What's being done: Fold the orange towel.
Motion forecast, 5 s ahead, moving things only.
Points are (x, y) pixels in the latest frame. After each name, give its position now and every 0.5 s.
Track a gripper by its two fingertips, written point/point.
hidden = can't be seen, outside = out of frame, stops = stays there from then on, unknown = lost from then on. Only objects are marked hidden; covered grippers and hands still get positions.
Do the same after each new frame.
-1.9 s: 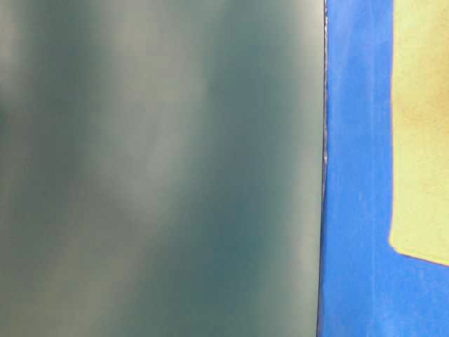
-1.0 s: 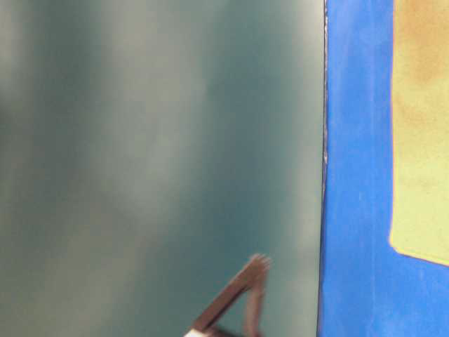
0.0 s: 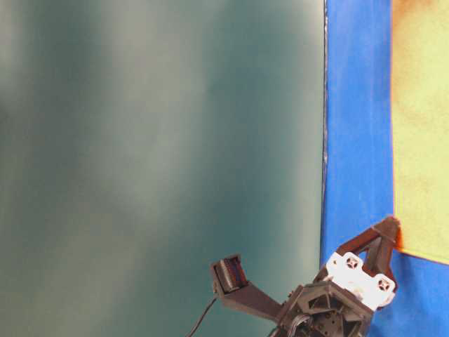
orange towel: (422, 129) (415, 129) (410, 129) (415, 122) hidden hidden hidden hidden hidden hidden hidden
robot's left gripper: (384, 233)/(397, 221) (396, 228)/(397, 227) (357, 224)/(358, 223) (373, 228)/(375, 228) outside outside outside outside (412, 238)/outside outside outside

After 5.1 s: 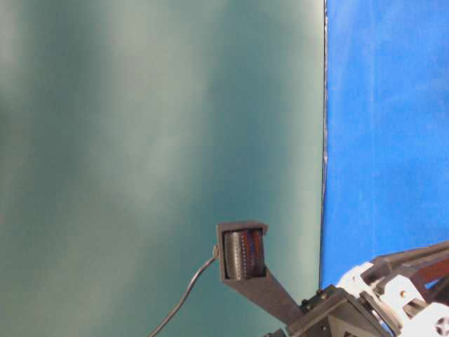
orange towel: hidden hidden (382, 153) (377, 145) (363, 86) (361, 61) (357, 27) (370, 32) (395, 69) (411, 94) (411, 106)
robot's left gripper: outside outside (374, 269)/(378, 271) (331, 258)/(333, 260) (315, 140)/(319, 142) (293, 21)/(298, 21) outside outside outside outside (443, 97)/outside
robot's right gripper: outside outside outside outside (254, 3)/outside (233, 104)/(229, 98) (222, 76)/(218, 70) (259, 67)/(253, 62) (297, 141)/(291, 135) (305, 147)/(298, 142) (313, 158)/(289, 144)

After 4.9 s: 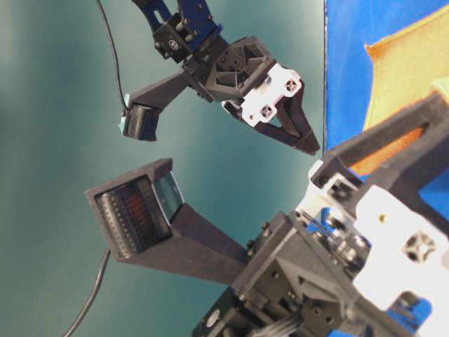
orange towel: (411, 105) (411, 107) (411, 107) (411, 107) (411, 107) (411, 107) (412, 107) (406, 107) (398, 107) (390, 105) (385, 103)
robot's left gripper: outside (362, 222)/(413, 274) (205, 312)/outside outside outside (277, 219)/(291, 208) (351, 193)/(375, 173) (370, 176)/(379, 169) (374, 169)/(377, 168) (315, 165)/(317, 164) (310, 166)/(313, 165)
robot's right gripper: (313, 158)/(289, 144) (281, 131)/(259, 121) outside/(229, 17) outside outside (313, 33)/(301, 23) (384, 58)/(365, 44) (381, 59)/(373, 52) (382, 59)/(377, 54) (339, 55)/(334, 48) (328, 52)/(323, 46)

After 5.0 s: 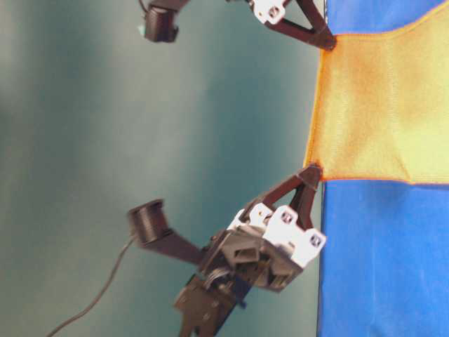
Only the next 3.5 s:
orange towel: (385, 103) (400, 94) (433, 90) stops
robot's left gripper: (310, 166)/(312, 165) (361, 178)/(366, 179) outside outside (413, 182)/outside (246, 282)/(263, 320) outside outside
robot's right gripper: (328, 51)/(323, 46) (367, 3)/(359, 4) outside outside outside outside outside outside

